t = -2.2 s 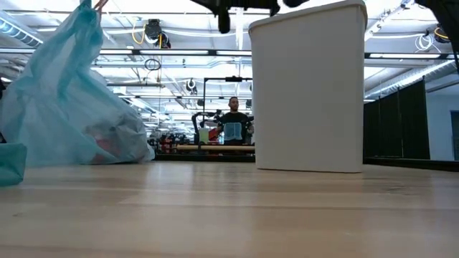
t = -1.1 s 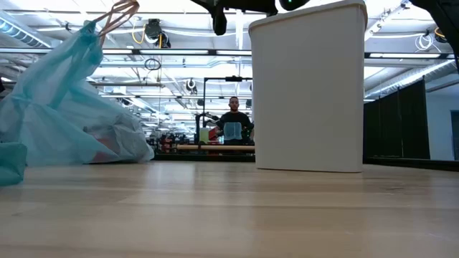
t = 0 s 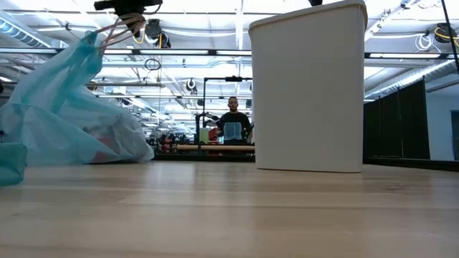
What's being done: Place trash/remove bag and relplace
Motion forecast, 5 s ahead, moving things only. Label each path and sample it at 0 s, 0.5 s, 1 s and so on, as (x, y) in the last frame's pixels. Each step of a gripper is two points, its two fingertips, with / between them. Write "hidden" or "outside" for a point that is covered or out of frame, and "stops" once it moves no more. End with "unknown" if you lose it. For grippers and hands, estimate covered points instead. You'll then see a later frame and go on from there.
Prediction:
filled light-blue trash bag with orange drawstring: (70, 116) (70, 118) (73, 126) (75, 128) (78, 131) stops
white trash bin: (309, 89) (309, 89) (309, 89) (309, 89) (309, 89) (309, 89) (309, 89) (300, 88) (278, 86) (255, 84) (252, 96)
robot's left gripper: (137, 38)/(137, 38) (120, 54)/(120, 54) (112, 95)/(112, 95) (110, 124)/(110, 124) (125, 107)/(125, 107) (170, 48)/(170, 48) (146, 4)/(146, 4) (149, 9)/(149, 9) (151, 13)/(151, 13) (152, 13)/(152, 13) (160, 10)/(160, 10)
robot's right gripper: outside (289, 1)/(291, 8) (293, 4)/(295, 11) (293, 4)/(295, 11) (293, 5)/(295, 12) (292, 4)/(294, 10) (294, 3)/(295, 11) (315, 43)/(316, 53) (309, 64)/(309, 64) (278, 58)/(278, 58) (268, 78)/(268, 78)

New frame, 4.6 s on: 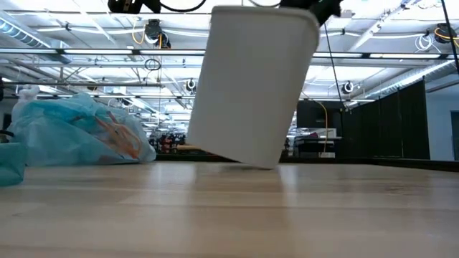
white trash bin: (251, 83) (252, 99) (257, 91) stops
empty green trash bag with blue drawstring: (9, 164) (9, 164) (9, 164) (9, 164) (9, 164) (9, 164) (9, 164) (9, 164) (4, 164) (94, 165) (196, 167)
robot's left gripper: (156, 12)/(156, 12) (160, 11)/(160, 11) (160, 11)/(160, 11) (160, 11)/(160, 11) outside outside outside outside outside (85, 190)/(85, 190) (263, 116)/(263, 116)
robot's right gripper: (271, 65)/(271, 65) (268, 72)/(268, 72) (271, 75)/(271, 75) (267, 57)/(269, 62) (276, 9)/(279, 22) outside outside outside outside outside outside

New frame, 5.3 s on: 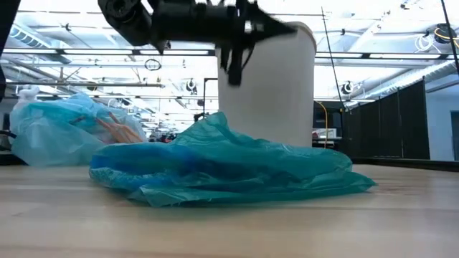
robot's left gripper: (295, 33)/(295, 33) outside outside (194, 15)/(194, 15) (177, 19)/(177, 19) (173, 22)/(173, 22) (192, 10)/(192, 10) outside outside outside outside
robot's right gripper: outside outside outside (308, 14)/(308, 14) (288, 11)/(288, 11) (288, 11)/(288, 11) (295, 17)/(295, 17) (337, 59)/(337, 59) (332, 96)/(342, 113) (326, 133)/(341, 150) (313, 133)/(323, 145)

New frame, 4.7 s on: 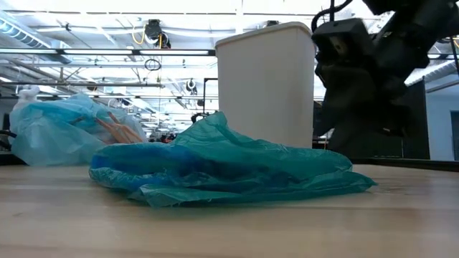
empty green trash bag with blue drawstring: (226, 168) (216, 166) (206, 165) (242, 122) (283, 100) (269, 111) (238, 119) (201, 117) (214, 127) (231, 152) (237, 163)
robot's right gripper: (316, 133)/(328, 147) (310, 144)/(321, 156) (304, 137)/(305, 138) outside outside outside (220, 13)/(220, 13) (200, 25)/(200, 25) (193, 24)/(208, 43) (230, 43)/(247, 65) (276, 48)/(291, 68)

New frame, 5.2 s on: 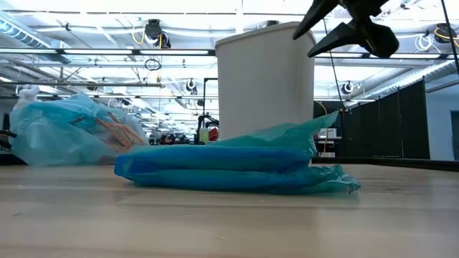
empty green trash bag with blue drawstring: (237, 163) (237, 163) (237, 163) (237, 163) (237, 163) (237, 163) (237, 164) (245, 142) (319, 93) (324, 98) (308, 118)
robot's right gripper: (294, 40)/(307, 55) (287, 66)/(300, 76) (290, 98)/(304, 104) (295, 107)/(309, 110) (296, 94)/(310, 102) (320, 103)/(335, 124) (298, 122)/(313, 144) (276, 84)/(276, 85) outside outside outside

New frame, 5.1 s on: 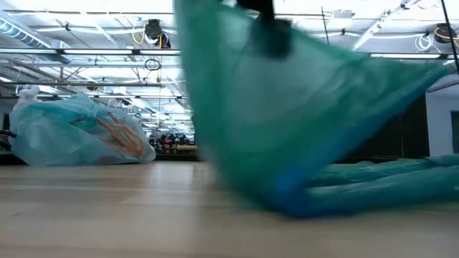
empty green trash bag with blue drawstring: (305, 122) (278, 131) (251, 140) (252, 140) (252, 140) (252, 140) (245, 138) (235, 137) (233, 134) (243, 135) (258, 140)
robot's right gripper: outside (160, 44)/(160, 44) (154, 31)/(154, 31) (156, 34)/(156, 34) (155, 33)/(155, 33) (155, 33)/(155, 33) (155, 33)/(155, 33) (147, 11)/(151, 26) outside/(162, 53) outside/(153, 26) (177, 3)/(190, 37)

